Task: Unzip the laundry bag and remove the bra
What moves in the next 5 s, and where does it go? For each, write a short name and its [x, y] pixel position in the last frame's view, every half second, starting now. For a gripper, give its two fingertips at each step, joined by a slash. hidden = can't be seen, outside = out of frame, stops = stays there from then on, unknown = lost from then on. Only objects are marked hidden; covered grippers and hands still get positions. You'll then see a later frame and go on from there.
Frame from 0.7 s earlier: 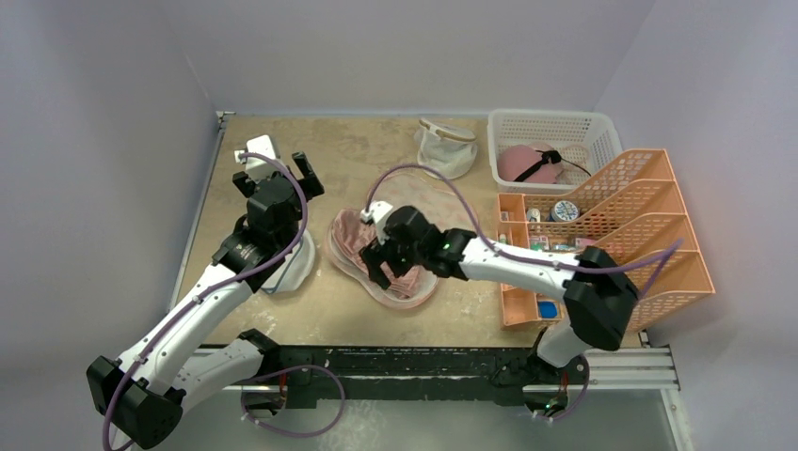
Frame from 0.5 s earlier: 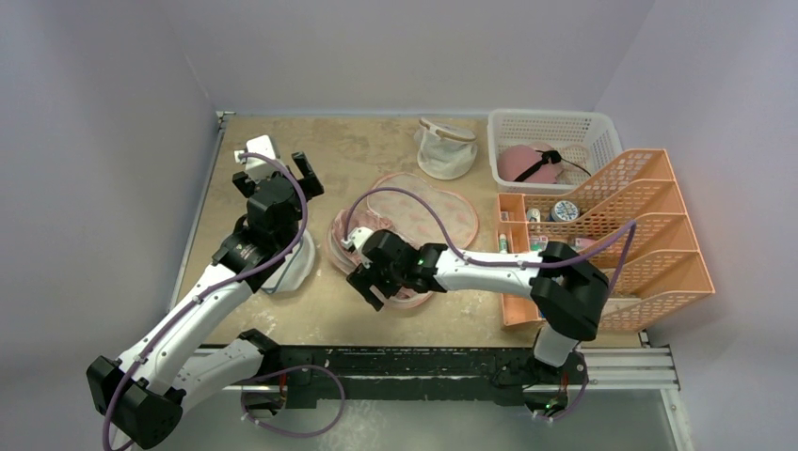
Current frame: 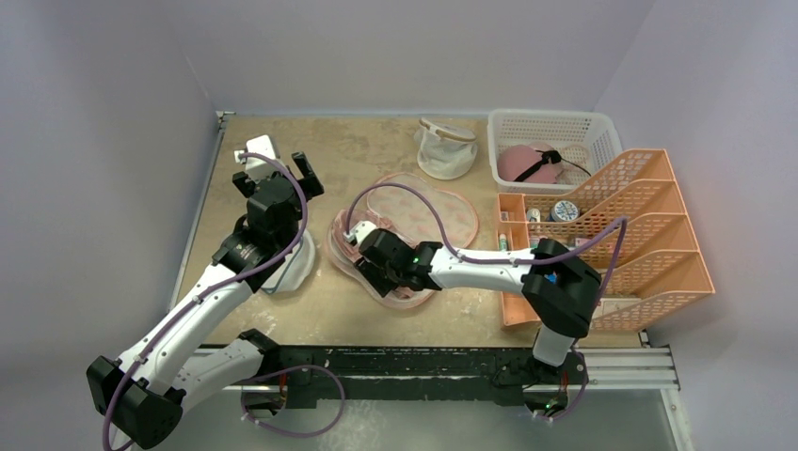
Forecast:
pink satin bra: [378, 254] [378, 253] [378, 252] [376, 244] [411, 197] [504, 139] [575, 140] [559, 152] stops
robot's right gripper: [376, 283]/[389, 270] [379, 281]/[388, 271] [383, 273]/[383, 273] [381, 245]/[381, 245] [425, 188]/[425, 188] [520, 113]/[520, 113] [560, 107]/[560, 107] [543, 146]/[543, 146] [527, 152]/[545, 154] [506, 150]/[541, 152] [441, 196]/[469, 187]

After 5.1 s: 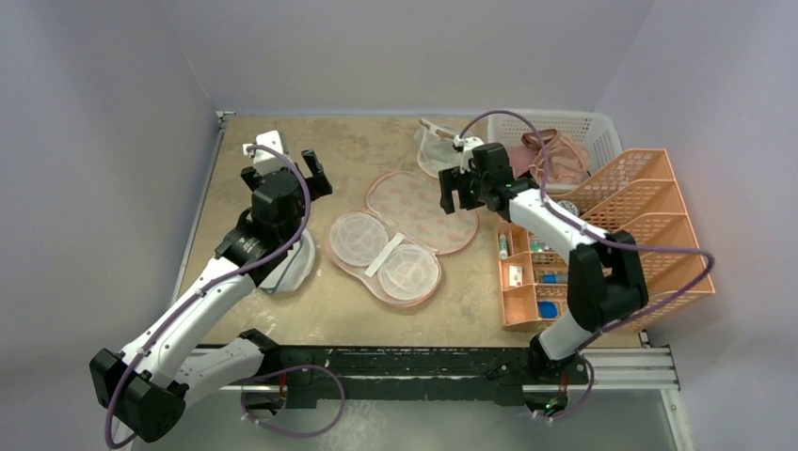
pink patterned laundry bag: [403, 239] [403, 239] [405, 237] [411, 225] [409, 218] [402, 230] [397, 241] [395, 248] stops
robot's left gripper: [281, 175]/[319, 165] [280, 176]/[321, 165] [281, 176]/[323, 165] [281, 176]/[323, 165] [281, 175]/[322, 165] [280, 175]/[322, 164] [279, 175]/[321, 164] [279, 175]/[320, 164] [286, 176]/[327, 167] [286, 138]/[329, 129] [246, 122]/[291, 109]
robot's right gripper: [442, 203]/[469, 195] [450, 203]/[474, 198] [455, 196]/[461, 194] [461, 176]/[461, 176] [442, 169]/[442, 169] [415, 205]/[415, 205] [396, 252]/[396, 252] [383, 272]/[391, 266] [431, 191]/[455, 184] [520, 149]/[563, 143] [557, 149]/[607, 150]

